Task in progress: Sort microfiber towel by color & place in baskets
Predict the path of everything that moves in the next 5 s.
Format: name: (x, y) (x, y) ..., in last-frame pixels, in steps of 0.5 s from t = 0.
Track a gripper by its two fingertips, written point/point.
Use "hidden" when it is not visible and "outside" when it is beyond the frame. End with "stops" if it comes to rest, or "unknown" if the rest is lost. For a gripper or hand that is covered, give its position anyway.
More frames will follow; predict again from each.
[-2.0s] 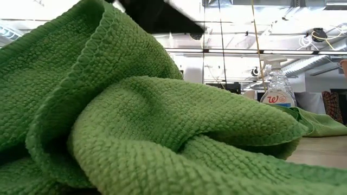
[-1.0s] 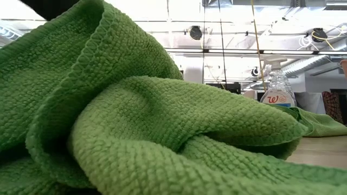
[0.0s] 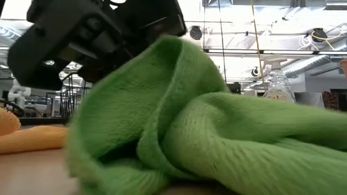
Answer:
green microfiber towel: (198, 127) (203, 73) (190, 61) (176, 49) (168, 43) (163, 41) (163, 42) (161, 41) (152, 26) (137, 15) (126, 30)
robot's left gripper: (176, 136)/(175, 137) (178, 36)/(178, 36) (163, 20)/(163, 21) (161, 9)/(160, 9) outside outside outside outside outside outside (125, 14)/(125, 14)
robot's right gripper: outside outside (202, 3)/(216, 17) (174, 11)/(200, 31) (161, 15)/(168, 22) (164, 16)/(165, 17) (163, 19)/(164, 19) (161, 23)/(162, 24) (165, 2)/(173, 6) (199, 27)/(203, 27) (201, 30)/(203, 28)

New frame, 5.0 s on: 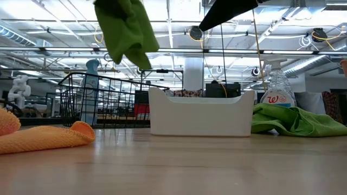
green microfiber towel: (126, 30) (127, 52) (128, 74) (127, 96) (127, 108) (127, 109) (125, 112) (123, 115) stops
robot's left gripper: (125, 14)/(125, 14) (126, 41)/(126, 41) (124, 55)/(124, 54) (127, 86)/(127, 86) (127, 101)/(129, 99) (126, 102)/(130, 98) (126, 87)/(132, 84) (127, 79)/(132, 79) (135, 74)/(139, 73) (139, 52)/(140, 51) (133, 42)/(133, 39)
robot's right gripper: (201, 30)/(203, 28) (198, 39)/(198, 33) (195, 45)/(196, 40) (201, 41)/(202, 38) (202, 41)/(202, 38) (203, 43)/(204, 39) (205, 44)/(206, 41) (205, 44)/(206, 41) (227, 57)/(227, 50) (253, 54)/(252, 48) (269, 85)/(271, 80)

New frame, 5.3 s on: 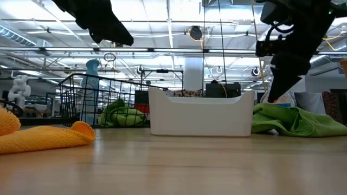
green microfiber towel: (294, 121) (294, 123) (293, 123) (267, 87) (236, 38) (218, 19) (206, 19) (211, 23) (207, 19) (207, 16) (212, 17)
robot's left gripper: (131, 37)/(131, 35) (130, 38)/(130, 35) (130, 38)/(129, 35) (149, 25)/(149, 23) (180, 24)/(186, 17) outside outside (190, 4)/(194, 3) outside outside (208, 1)/outside
robot's right gripper: (269, 103)/(271, 99) (271, 130)/(274, 124) (271, 133)/(271, 132) (251, 85)/(251, 85) (228, 26)/(228, 26) outside outside outside outside outside outside

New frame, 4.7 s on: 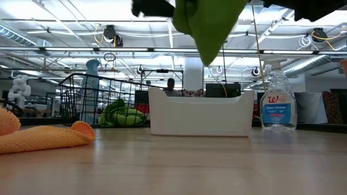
green microfiber towel: (208, 17) (214, 17) (183, 27) (152, 37) (127, 38) (108, 37) (95, 38) (92, 43) (106, 53) (117, 59) (124, 61)
robot's left gripper: (182, 9)/outside outside (164, 5)/(164, 4) (138, 14)/(138, 14) (128, 12)/(128, 11) outside outside outside outside outside outside
robot's right gripper: outside outside (210, 13)/(208, 24) outside outside outside outside outside (130, 7)/(131, 7) (133, 15)/(133, 15) (133, 15)/(134, 15)

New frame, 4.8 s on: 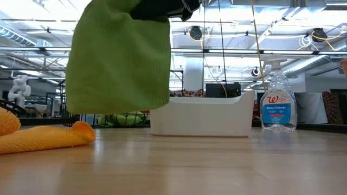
green microfiber towel: (119, 58) (131, 65) (134, 64) (118, 30) (113, 41) (102, 84) (100, 94) (101, 98) (102, 103) (103, 107) (103, 107)
robot's left gripper: outside (122, 28)/(113, 14) (123, 19)/(122, 18) outside (108, 23)/(108, 23) (100, 66)/(100, 66) (99, 77)/(99, 77) (97, 64)/(97, 62) (99, 80)/(99, 80) (94, 98)/(94, 98) (103, 79)/(103, 79)
robot's right gripper: (133, 15)/(134, 16) (136, 20)/(136, 20) (140, 20)/(141, 23) (212, 14)/(204, 25) (237, 53)/(224, 58) (234, 55)/(224, 57) (234, 55)/(224, 57) (228, 57)/(219, 58) (204, 52)/(199, 54) (195, 55)/(193, 56) (196, 55)/(193, 56)

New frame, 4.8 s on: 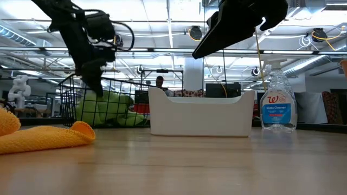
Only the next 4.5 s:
orange microfiber towel: hidden hidden hidden hidden hidden hidden hidden hidden (199, 76) (199, 49)
robot's left gripper: (100, 91)/(100, 91) (99, 78)/(99, 78) (102, 80)/(104, 80) (99, 107)/(100, 107) (106, 81)/(107, 81) (124, 63)/(124, 62) (127, 57)/(127, 56) (127, 56)/(128, 55) (134, 45)/(135, 44) (150, 4)/outside
robot's right gripper: (196, 55)/(193, 56) (196, 56)/(193, 57) (197, 56)/(193, 57) (194, 61)/(191, 60) (188, 82)/(187, 79) (200, 97)/(202, 95) (195, 108)/(197, 105) (195, 112)/(196, 112) (192, 54)/(192, 54) (193, 3)/(193, 3)

